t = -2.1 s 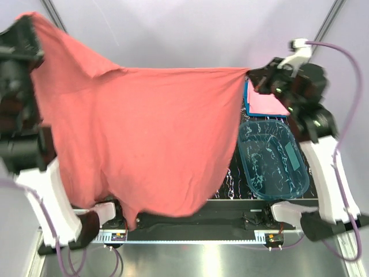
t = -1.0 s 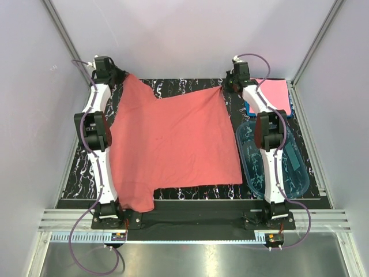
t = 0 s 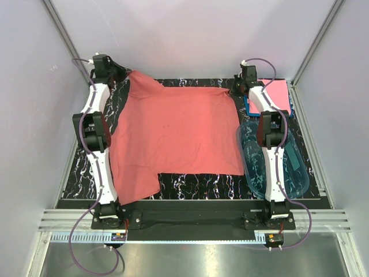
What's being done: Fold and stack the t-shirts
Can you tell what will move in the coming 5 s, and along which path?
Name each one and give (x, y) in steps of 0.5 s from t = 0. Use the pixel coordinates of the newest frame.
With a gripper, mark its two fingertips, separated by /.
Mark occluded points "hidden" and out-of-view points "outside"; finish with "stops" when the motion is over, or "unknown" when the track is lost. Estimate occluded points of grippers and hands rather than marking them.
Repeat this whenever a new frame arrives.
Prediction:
robot's left gripper: (131, 71)/(131, 71) (139, 58)/(139, 58) (137, 75)/(137, 75) (159, 66)/(159, 66) (167, 93)/(177, 89) (137, 93)/(137, 93) (138, 111)/(138, 111) (135, 115)/(135, 115) (120, 110)/(120, 110) (115, 106)/(116, 104) (145, 80)/(148, 74)

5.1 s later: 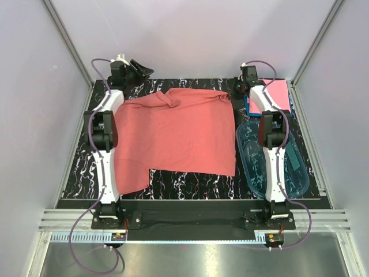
coral red t-shirt: (167, 137) (167, 137) (167, 137) (166, 136) (166, 134) (166, 131) (166, 136) (166, 141) (165, 144) stops
robot's left gripper: (148, 76)/(152, 71) (154, 90)/(157, 84) (159, 97)/(162, 94) (159, 91)/(159, 91) (138, 73)/(138, 73) (120, 64)/(120, 64) (126, 87)/(126, 87) (118, 94)/(118, 94) (119, 125)/(119, 125) (107, 134)/(113, 124) (111, 115)/(116, 107)
robot's right gripper: (228, 97)/(228, 97) (228, 97)/(228, 97) (228, 98)/(228, 98) (227, 98)/(227, 98) (229, 97)/(229, 97) (230, 84)/(230, 84) (229, 100)/(229, 100) (232, 103)/(232, 103) (229, 118)/(229, 118) (228, 123)/(235, 125) (222, 100)/(230, 103)

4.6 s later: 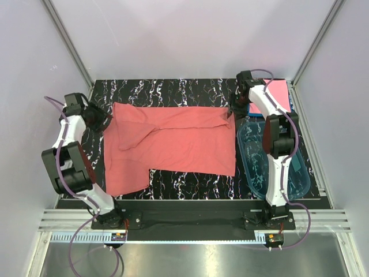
robot's left gripper: (107, 126)/(112, 117) (112, 113)/(116, 106) (116, 112)/(119, 106) (115, 106)/(117, 101) (114, 107)/(117, 102) (115, 109)/(118, 104) (114, 107)/(117, 102) (115, 108)/(117, 104) (118, 105)/(118, 105) (113, 101)/(113, 101) (114, 101)/(114, 98)
robot's right gripper: (228, 118)/(235, 120) (222, 103)/(230, 106) (223, 109)/(230, 111) (226, 112)/(231, 113) (226, 112)/(231, 114) (226, 112)/(231, 114) (226, 112)/(231, 114) (226, 112)/(230, 114) (227, 111)/(232, 114) (230, 110)/(235, 113) (228, 106)/(232, 108)

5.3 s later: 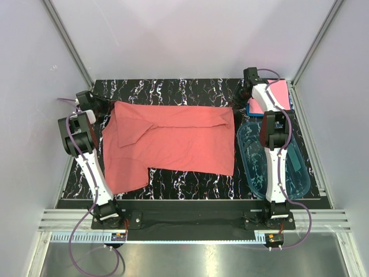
robot's left gripper: (115, 103)/(115, 100) (115, 100)/(115, 100) (110, 98)/(110, 97) (111, 110)/(112, 103) (124, 122)/(127, 117) (124, 129)/(127, 123) (124, 132)/(126, 127) (122, 132)/(124, 126) stops
robot's right gripper: (228, 106)/(232, 108) (230, 107)/(230, 108) (229, 100)/(229, 100) (226, 104)/(232, 107) (220, 120)/(227, 121) (223, 124)/(227, 124) (224, 124)/(224, 124) (224, 118)/(224, 118) (217, 130)/(225, 130) (222, 110)/(225, 112) (223, 109)/(228, 114)

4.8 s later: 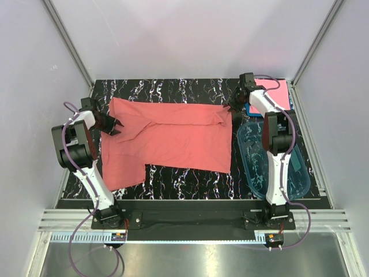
coral red t-shirt: (163, 140) (163, 140) (163, 139) (166, 138) (170, 137) stops
robot's left gripper: (120, 131)/(122, 126) (120, 132)/(122, 127) (120, 132)/(122, 127) (120, 133)/(122, 127) (119, 133)/(122, 128) (122, 130)/(124, 126) (126, 126)/(128, 121) (112, 129)/(115, 123) (111, 129)/(114, 124) (116, 116)/(118, 112) (136, 119)/(140, 114)
robot's right gripper: (224, 107)/(228, 110) (224, 108)/(230, 112) (221, 106)/(226, 110) (226, 106)/(227, 107) (232, 99)/(235, 101) (234, 109)/(239, 111) (231, 114)/(235, 115) (228, 115)/(231, 116) (227, 116)/(233, 118) (226, 106)/(232, 109) (179, 108)/(180, 109)

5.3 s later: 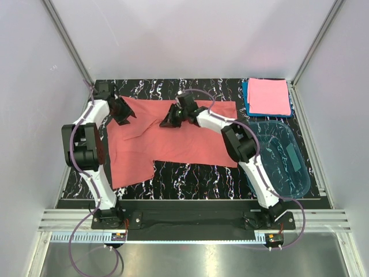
robot's left gripper: (130, 122)/(136, 117) (138, 124)/(146, 123) (137, 127)/(145, 127) (138, 129)/(145, 129) (140, 131)/(143, 131) (140, 129)/(140, 129) (139, 128)/(139, 128) (137, 128)/(137, 128) (131, 127)/(138, 126) (130, 125)/(139, 123) (124, 126)/(131, 122)
robot's right gripper: (161, 125)/(161, 126) (165, 130)/(166, 130) (157, 122)/(159, 123) (151, 128)/(153, 130) (150, 129)/(152, 130) (148, 127)/(150, 129) (147, 126)/(148, 128) (148, 129)/(148, 129) (153, 133)/(153, 133) (161, 137)/(162, 137) (196, 117)/(201, 119)

